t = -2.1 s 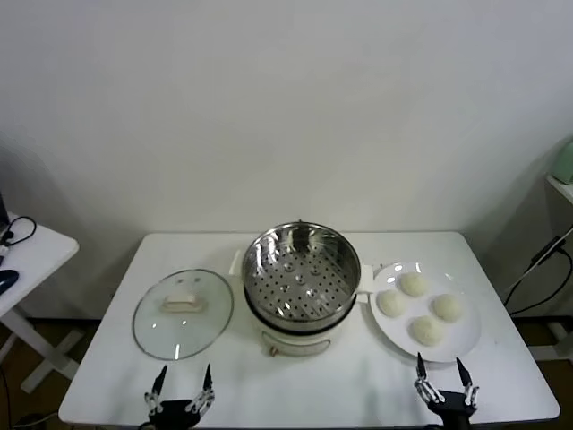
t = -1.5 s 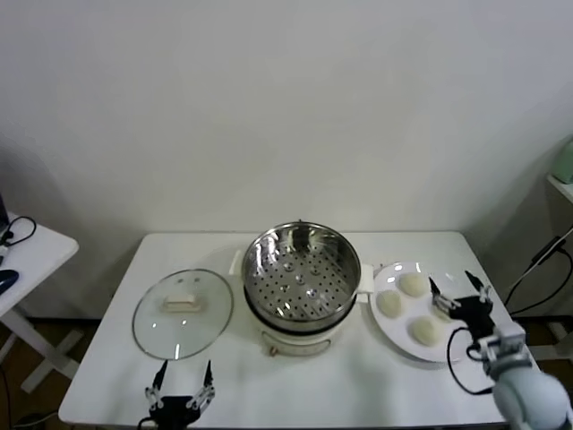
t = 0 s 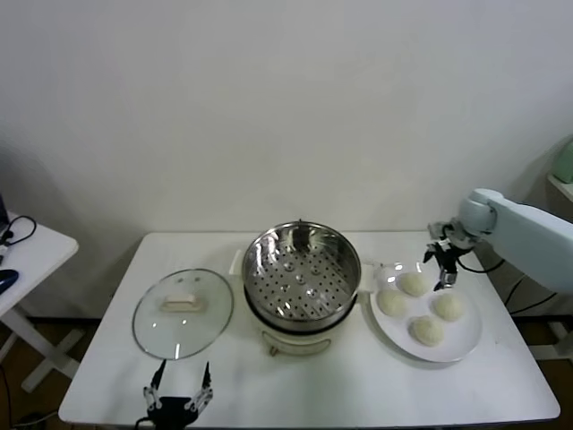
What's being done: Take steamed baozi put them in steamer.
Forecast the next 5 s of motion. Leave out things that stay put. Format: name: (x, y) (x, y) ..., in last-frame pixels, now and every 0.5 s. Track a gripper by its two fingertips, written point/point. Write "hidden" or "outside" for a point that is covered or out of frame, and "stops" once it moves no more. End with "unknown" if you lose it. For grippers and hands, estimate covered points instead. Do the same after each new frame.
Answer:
white baozi: (413, 284) (412, 284) (410, 284) (406, 282) (385, 271) (351, 255) (318, 239) (303, 244) (302, 258) (302, 252) (301, 251)
robot's left gripper: (165, 360)/(207, 361) (158, 363)/(200, 364) (158, 365)/(199, 366) (156, 367)/(197, 368) (154, 368)/(196, 369) (155, 367)/(197, 369) (152, 366)/(194, 367) (149, 368)/(192, 368) (145, 368)/(188, 368) (143, 369)/(186, 368) (141, 370)/(184, 369)
robot's right gripper: (426, 265)/(436, 293) (416, 268)/(424, 296) (413, 271)/(421, 298) (408, 274)/(414, 293) (406, 247)/(415, 265) (357, 190)/(375, 207) (296, 223)/(319, 231) (291, 256)/(313, 259) (291, 256)/(312, 259) (289, 251)/(317, 255) (305, 232)/(338, 241)

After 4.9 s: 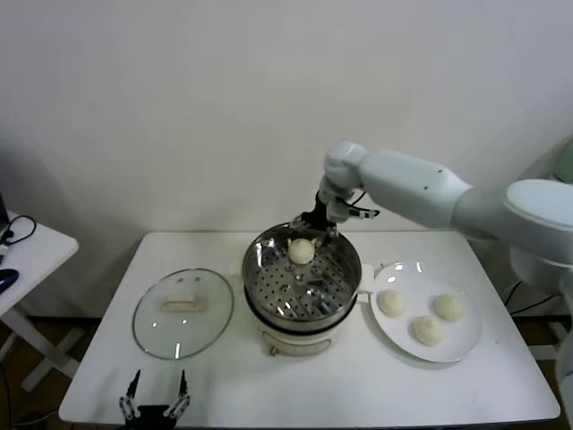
white baozi: (391, 303) (391, 303) (391, 303) (391, 303) (391, 303) (389, 303) (399, 271) (338, 251) (296, 245) (282, 261) (273, 272)
robot's left gripper: (140, 370)/(183, 369) (147, 369)/(189, 369) (152, 370)/(194, 371) (144, 374)/(187, 375) (142, 377)/(184, 377) (140, 376)/(183, 377) (143, 375)/(186, 377) (153, 374)/(195, 377) (154, 371)/(196, 374) (152, 371)/(194, 373) (149, 370)/(192, 372)
robot's right gripper: (297, 236)/(329, 243) (366, 233)/(399, 255) (420, 255)/(435, 289) (404, 279)/(412, 311) (394, 289)/(399, 320) (392, 296)/(395, 318) (400, 252)/(406, 276) (341, 206)/(344, 236) (282, 249)/(287, 276) (274, 259)/(278, 285) (275, 255)/(280, 287)

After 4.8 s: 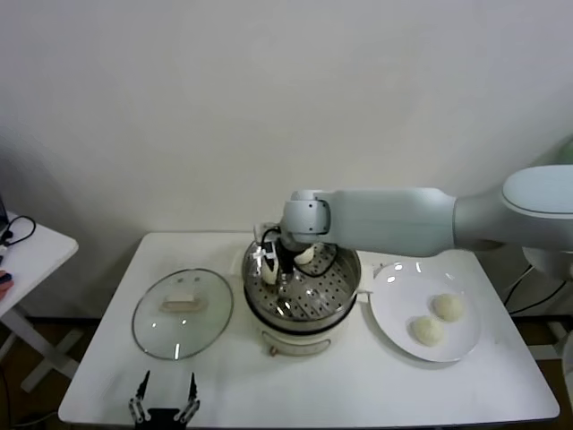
white baozi: (428, 330) (428, 330) (428, 330) (428, 330) (428, 330) (427, 329) (424, 311) (389, 258) (350, 249) (321, 280) (297, 305)
robot's left gripper: (149, 371)/(193, 372) (149, 370)/(192, 372) (148, 370)/(191, 371) (141, 370)/(185, 370) (138, 373)/(182, 372) (138, 373)/(182, 372) (139, 372)/(183, 372) (135, 374)/(179, 374) (134, 374)/(178, 373) (130, 375)/(175, 373) (128, 376)/(173, 374)
robot's right gripper: (272, 256)/(277, 286) (305, 245)/(311, 278) (400, 260)/(411, 294) (429, 302)/(441, 336) (428, 314)/(439, 348) (424, 316)/(433, 347) (422, 308)/(431, 333) (386, 234)/(404, 260) (308, 253)/(340, 267) (292, 296)/(321, 300) (283, 307)/(313, 311)

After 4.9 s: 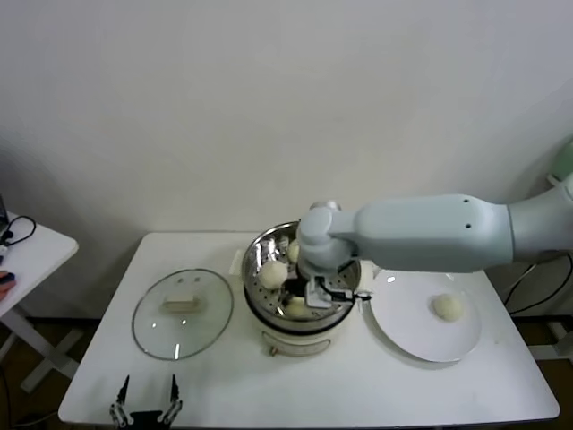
white baozi: (448, 307) (448, 307) (448, 307) (448, 307) (448, 307) (447, 306) (444, 297) (431, 263) (374, 229) (332, 256) (328, 276)
robot's right gripper: (284, 307)/(312, 310) (288, 286)/(325, 294) (390, 249)/(423, 275) (442, 282)/(460, 314) (449, 292)/(461, 323) (447, 294)/(456, 322) (447, 294)/(453, 315) (435, 253)/(443, 274) (372, 214)/(378, 239) (329, 249)/(335, 273) (326, 269)/(331, 292)

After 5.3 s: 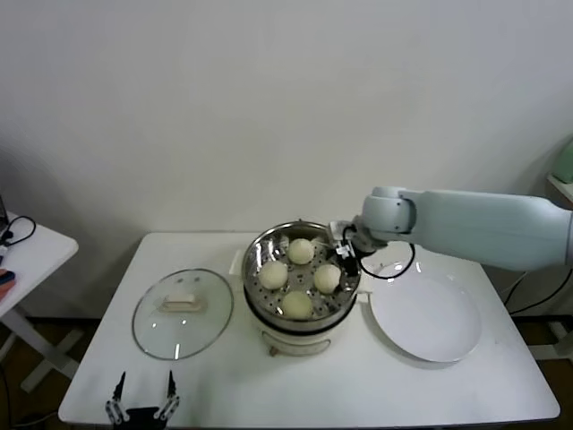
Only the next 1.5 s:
robot's left gripper: (125, 372)/(170, 370) (127, 368)/(173, 367) (146, 358)/(190, 357) (159, 349)/(203, 348)
robot's right gripper: (328, 262)/(335, 294) (339, 210)/(338, 246) (326, 155)/(307, 192) (379, 162)/(342, 179)

